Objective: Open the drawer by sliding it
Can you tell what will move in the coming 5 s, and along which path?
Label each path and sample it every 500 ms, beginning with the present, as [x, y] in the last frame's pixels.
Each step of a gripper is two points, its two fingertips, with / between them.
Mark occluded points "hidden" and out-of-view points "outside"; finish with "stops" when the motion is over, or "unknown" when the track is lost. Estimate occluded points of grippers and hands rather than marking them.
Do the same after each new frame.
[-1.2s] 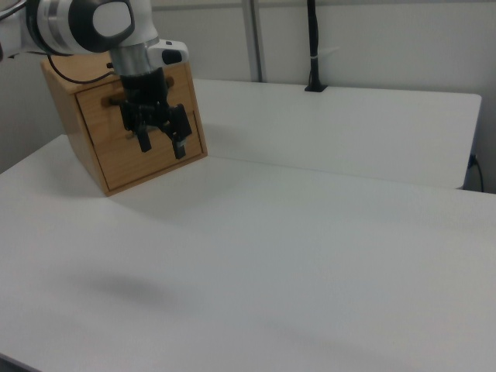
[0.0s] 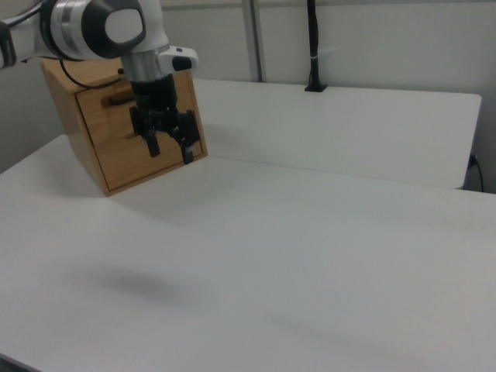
gripper: [189, 162]/[159, 156] [200, 158]/[175, 148] [187, 141]/[173, 122] [176, 119]/[170, 90] [156, 112]/[148, 83] [149, 105]/[137, 76] [146, 106]/[138, 85] [145, 100]/[141, 92] stops

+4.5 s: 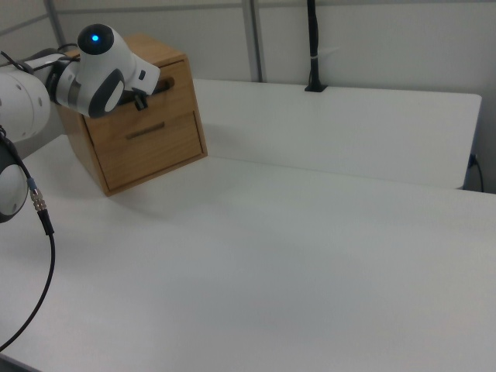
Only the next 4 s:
wooden drawer with dark handle: [129, 97] [130, 98] [132, 100] [140, 105] [150, 112] [157, 117] [163, 121] stops
gripper: [145, 102]/[140, 93] [144, 100]/[141, 96] [146, 102]/[144, 98] [159, 112]/[157, 108] [174, 120]/[172, 115] [192, 129]/[189, 122] [205, 139]/[196, 114] [201, 134]/[184, 109] [191, 154]/[164, 142]

